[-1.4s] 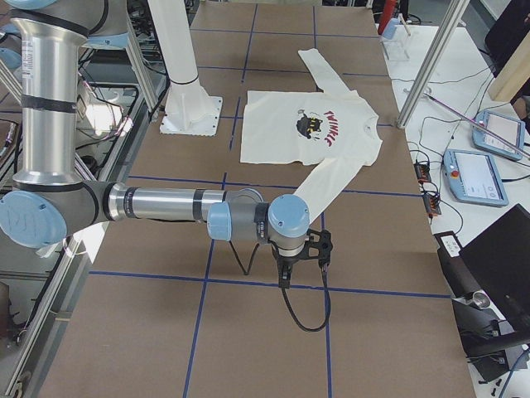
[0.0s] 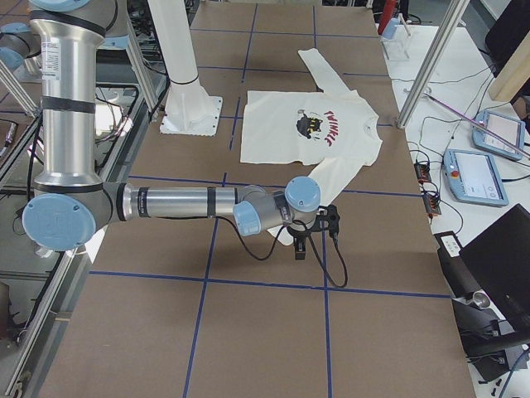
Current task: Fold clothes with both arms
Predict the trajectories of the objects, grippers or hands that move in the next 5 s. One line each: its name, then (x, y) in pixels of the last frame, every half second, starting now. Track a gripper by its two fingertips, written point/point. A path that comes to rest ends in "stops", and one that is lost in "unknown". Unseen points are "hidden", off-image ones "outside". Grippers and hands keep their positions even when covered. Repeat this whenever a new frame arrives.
cream long-sleeve shirt: (315, 134) (315, 134) (315, 134) (315, 134) (315, 134) (315, 134) (315, 133) (315, 132) (316, 129) (316, 124) (315, 121)
robot's right gripper: (297, 227)/(299, 254) (289, 217)/(290, 240) (281, 222)/(282, 244) (281, 226)/(281, 248) (279, 229)/(279, 247) (279, 229)/(279, 242) (282, 227)/(283, 228) (299, 201)/(299, 201) (337, 146)/(337, 147) (351, 91)/(351, 91) (331, 67)/(331, 67)

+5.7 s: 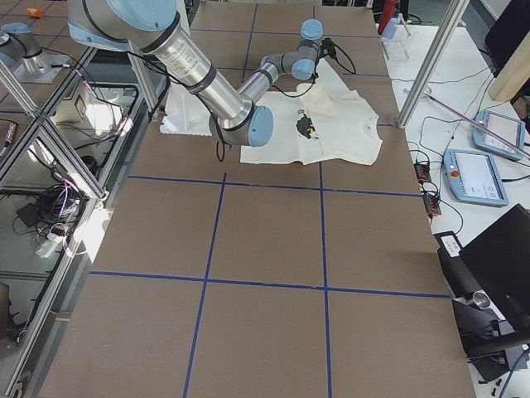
robot's left gripper: outside outside (310, 5)/(309, 12) (306, 25)/(307, 32) (307, 38)/(308, 45) (309, 42)/(310, 50) (308, 45)/(309, 53) (308, 45)/(309, 53) (308, 47)/(309, 53) stops
robot's right gripper: (309, 75)/(310, 77) (308, 64)/(312, 79) (313, 84)/(314, 98) (319, 130)/(322, 146) (319, 152)/(321, 170) stops

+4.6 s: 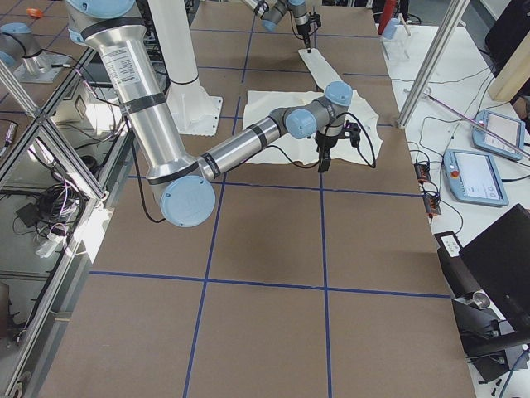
robot's left gripper: (309, 50)/(309, 53) (310, 52)/(310, 52) (317, 53)/(317, 53) (331, 56)/(331, 56) (337, 73)/(337, 73) (326, 110)/(326, 110) (313, 134)/(314, 135) (302, 127)/(306, 131) (295, 93)/(295, 100) (287, 67)/(284, 74) (286, 64)/(284, 71)
robot's right gripper: (319, 153)/(320, 172) (318, 153)/(320, 172) (316, 161)/(317, 181) (306, 184)/(306, 205) (305, 191)/(305, 212) (306, 190)/(306, 211) (308, 188)/(308, 209) (309, 171)/(309, 191) (291, 151)/(288, 169) (259, 146)/(254, 162) (249, 149)/(244, 165)

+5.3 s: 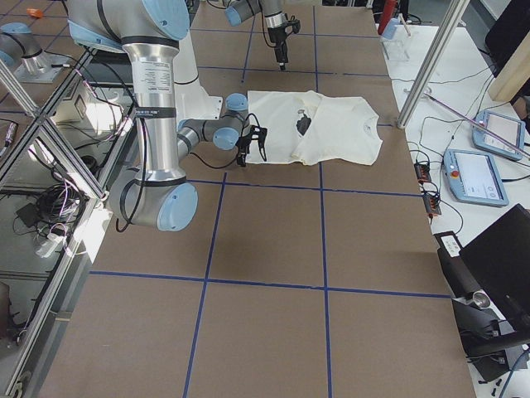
cream long-sleeve shirt: (314, 129) (314, 129) (314, 128) (314, 128) (314, 128) (314, 128) (314, 128) (314, 128) (307, 126) (299, 124) (291, 124)
robot's left gripper: (286, 64)/(283, 71) (286, 63)/(283, 70) (281, 66)/(280, 73) (257, 79)/(260, 86) (247, 88)/(250, 96) (248, 89)/(250, 96) (248, 90)/(250, 95) (249, 93)/(249, 93) (248, 84)/(248, 84) (235, 73)/(235, 73) (223, 69)/(223, 69)
robot's right gripper: (247, 153)/(243, 166) (244, 159)/(244, 160) (245, 153)/(245, 154) (247, 147)/(247, 148) (248, 145)/(248, 146) (249, 145)/(248, 146) (249, 146)/(249, 147) (249, 147)/(248, 147) (247, 145)/(247, 146) (229, 139)/(228, 139) (220, 131)/(220, 131)

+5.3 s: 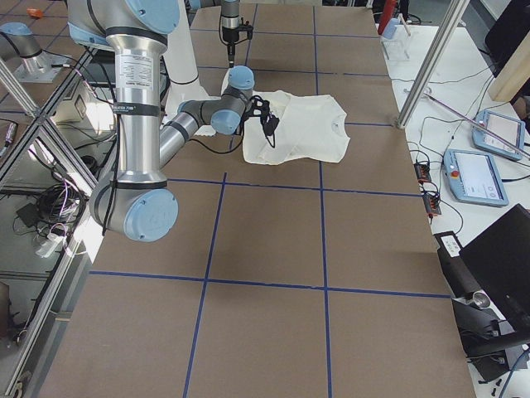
cream long-sleeve shirt: (286, 124) (296, 124) (307, 124) (309, 124) (312, 125) (313, 126) (313, 127) (314, 128) (314, 128) (313, 128) (309, 130)
robot's left gripper: (232, 68)/(232, 68) (266, 63)/(266, 63) (301, 67)/(301, 67) (318, 75)/(318, 75) (326, 80)/(326, 80) (328, 81)/(328, 81) (328, 80)/(329, 81) (325, 73)/(331, 80) stops
robot's right gripper: (240, 131)/(240, 131) (285, 131)/(285, 132) (320, 135)/(319, 136) (340, 141)/(339, 141) (345, 151)/(345, 152) (346, 148)/(346, 149) (346, 146)/(345, 151) (328, 138)/(324, 155) (297, 148)/(293, 165) (288, 151)/(285, 165) (280, 155)/(280, 156)

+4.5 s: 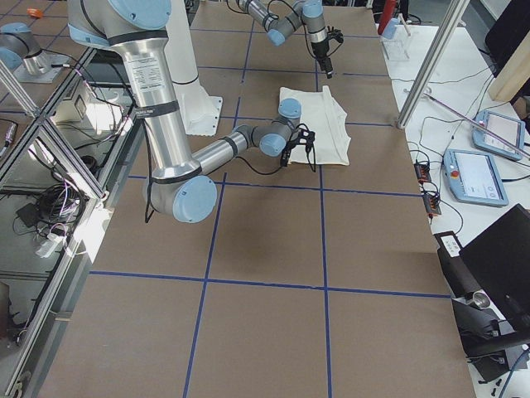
cream long-sleeve shirt: (314, 128) (310, 129) (288, 136) (253, 145) (248, 147) (248, 147) (248, 147) (249, 146) (262, 137) (277, 131) (296, 128)
robot's left gripper: (323, 71)/(329, 78) (323, 71)/(329, 78) (321, 72)/(327, 79) (313, 77)/(317, 84) (282, 86)/(287, 93) (257, 99)/(262, 106) (259, 104)/(264, 110) (264, 109)/(267, 112) (278, 104)/(278, 104) (318, 99)/(318, 100) (346, 105)/(346, 105)
robot's right gripper: (289, 151)/(285, 166) (282, 155)/(281, 157) (238, 151)/(237, 152) (192, 141)/(191, 145) (222, 121)/(219, 139) (250, 109)/(247, 129) (255, 111)/(252, 130) (256, 112)/(252, 131) (257, 113)/(253, 132) (261, 114)/(257, 133) (266, 114)/(263, 133)

